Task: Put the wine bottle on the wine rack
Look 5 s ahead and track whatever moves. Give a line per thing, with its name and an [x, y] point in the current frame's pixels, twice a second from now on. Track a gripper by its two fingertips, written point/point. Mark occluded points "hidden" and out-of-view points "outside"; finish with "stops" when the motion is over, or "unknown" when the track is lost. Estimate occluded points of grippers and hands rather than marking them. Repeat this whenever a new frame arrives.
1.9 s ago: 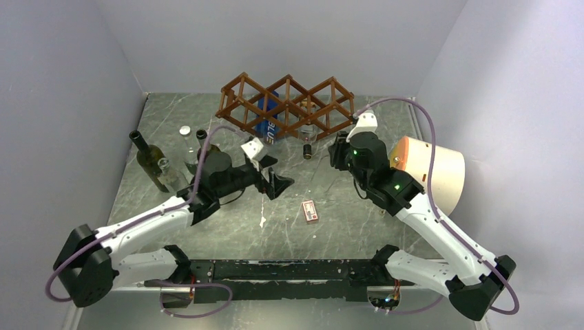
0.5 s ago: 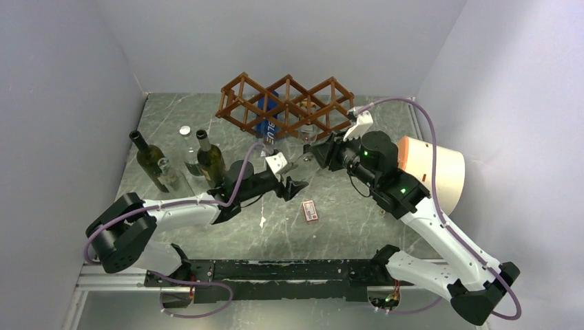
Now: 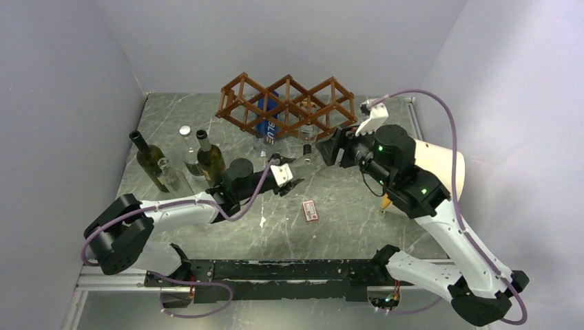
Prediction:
clear square glass bottle: [297, 167] [304, 152] [306, 145] [306, 143] [306, 142] [321, 136] [328, 137] [317, 141] [305, 139] [293, 137] [286, 122]
robot's left gripper: [298, 162]/[304, 179] [311, 133]/[314, 150] [315, 139]/[313, 153] [318, 137]/[315, 152] [318, 141]/[314, 155] [314, 133]/[316, 157] [292, 122]/[312, 143] [245, 131]/[274, 141] [226, 136]/[255, 146] [228, 142]/[256, 154] [228, 142]/[256, 154]
robot's right gripper: [318, 143]/[337, 140] [324, 145]/[346, 138] [318, 155]/[341, 146] [312, 168]/[333, 158] [313, 169]/[328, 162] [325, 158]/[342, 154] [325, 161]/[342, 160] [307, 166]/[322, 165] [290, 155]/[305, 155] [286, 151]/[301, 152] [280, 135]/[294, 138]

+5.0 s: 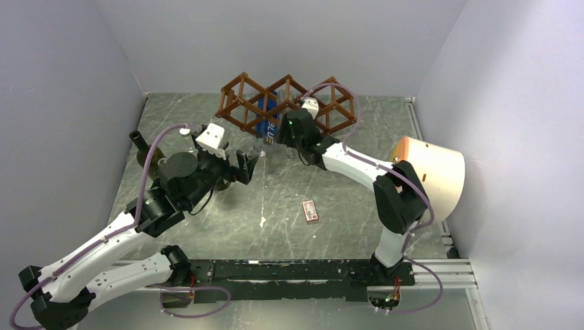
dark wine bottle with tan label: [211, 161] [211, 161] [211, 161] [211, 161] [211, 161] [211, 161] [211, 161] [211, 161] [211, 161] [215, 165] [228, 171]
robot's left gripper: [228, 142]/[257, 154] [228, 141]/[256, 154] [228, 141]/[256, 154] [228, 142]/[257, 154] [228, 142]/[257, 154] [228, 142]/[256, 154] [228, 142]/[257, 155] [211, 125]/[242, 139] [145, 107]/[184, 119] [142, 109]/[182, 120] [157, 116]/[195, 127]
robot's right gripper: [279, 133]/[294, 135] [278, 123]/[292, 127] [277, 120]/[291, 124] [280, 114]/[301, 120] [282, 128]/[299, 131] [283, 132]/[290, 133] [280, 125]/[294, 129] [265, 125]/[282, 123] [207, 141]/[223, 131] [198, 144]/[205, 138] [215, 152]/[221, 147]

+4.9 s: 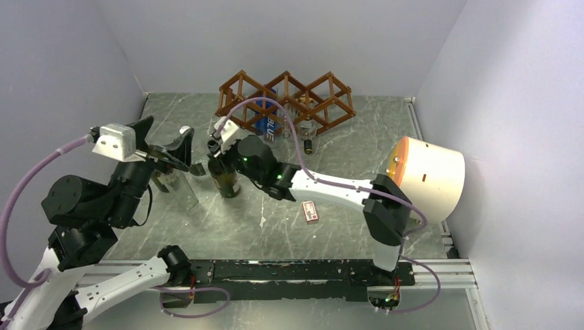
dark wine bottle with tan label: [223, 171] [268, 172] [292, 172] [289, 175] [287, 178] [286, 179] [287, 174] [286, 161] [286, 151] stops
robot's left gripper: [154, 115]/[192, 126] [206, 140]/[236, 149] [239, 161]/[263, 167] [267, 170]/[285, 188] [281, 168]/[294, 193] [286, 177]/[294, 200] [279, 166]/[288, 190] [281, 140]/[282, 160] [288, 128]/[285, 144] [292, 135]/[287, 150] [291, 136]/[285, 151]
robot's right gripper: [210, 152]/[216, 147] [262, 151]/[268, 147] [294, 148]/[302, 146] [296, 150]/[304, 147] [294, 156]/[300, 151] [292, 159]/[298, 154] [305, 143]/[323, 133] [310, 162]/[331, 152] [312, 180]/[333, 170] [306, 187]/[323, 178] [299, 191]/[311, 184]

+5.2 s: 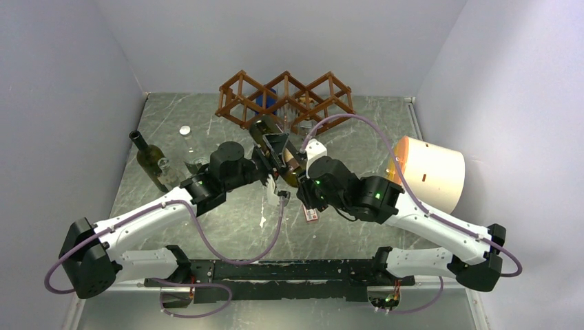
dark wine bottle with tan label: [280, 153] [296, 132] [313, 123] [331, 135] [335, 141] [335, 142] [333, 141] [332, 139] [328, 127] [327, 116] [327, 108]
robot's left gripper: [289, 136]/[283, 152] [289, 125]/[286, 143] [287, 108]/[289, 131] [256, 97]/[283, 120] [243, 143]/[271, 147] [243, 149]/[270, 152] stops
robot's right gripper: [299, 193]/[307, 188] [307, 177]/[315, 174] [316, 165]/[326, 163] [333, 174]/[342, 174] [334, 177]/[342, 177] [331, 174]/[339, 175] [329, 172]/[337, 173] [328, 169]/[336, 170] [325, 156]/[333, 156] [323, 143]/[330, 144] [322, 134]/[329, 135]

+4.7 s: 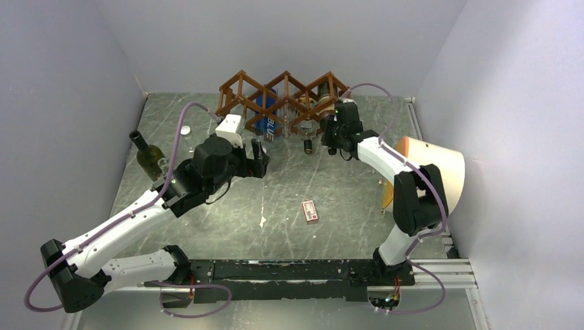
clear round glass bottle: [179, 185] [179, 185] [179, 185] [179, 185] [179, 185] [179, 185] [181, 186] [205, 188] [253, 187] [287, 186] [287, 183]
robot's left gripper: [242, 153]/[269, 157] [243, 150]/[270, 156] [244, 147]/[271, 154] [229, 130]/[259, 135] [175, 93]/[211, 95] [163, 93]/[200, 97] [165, 95]/[202, 100] [169, 103]/[205, 109] [212, 126]/[243, 137] [242, 151]/[266, 167] [270, 168]/[284, 191]
robot's right gripper: [322, 139]/[330, 140] [323, 132]/[330, 133] [319, 123]/[338, 126] [312, 122]/[330, 122] [225, 160]/[242, 150] [165, 170]/[181, 155] [161, 169]/[167, 162] [194, 166]/[201, 159] [250, 158]/[259, 153] [283, 153]/[292, 150] [289, 151]/[298, 148]

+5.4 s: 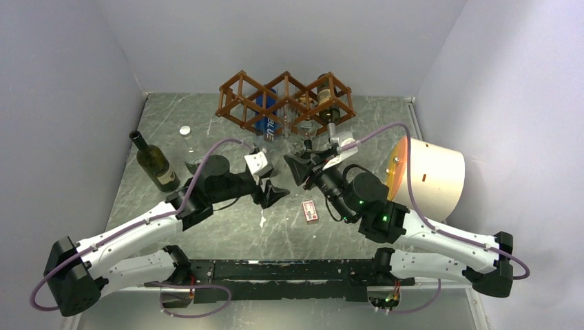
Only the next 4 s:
clear round glass bottle: [282, 181] [278, 179] [269, 171] [258, 167] [250, 169] [250, 169] [257, 169] [278, 158] [283, 150]
robot's left gripper: [280, 173]/[289, 190] [281, 170]/[287, 187] [257, 147]/[262, 165] [256, 154]/[254, 169] [256, 157]/[252, 171] [256, 160]/[252, 173] [254, 160]/[251, 173] [254, 152]/[253, 176] [236, 138]/[256, 162]
robot's right gripper: [287, 154]/[296, 149] [281, 160]/[297, 150] [292, 160]/[311, 148] [278, 170]/[299, 157] [262, 190]/[281, 176] [258, 193]/[276, 179] [258, 191]/[272, 181] [277, 172]/[293, 167] [286, 165]/[302, 163]

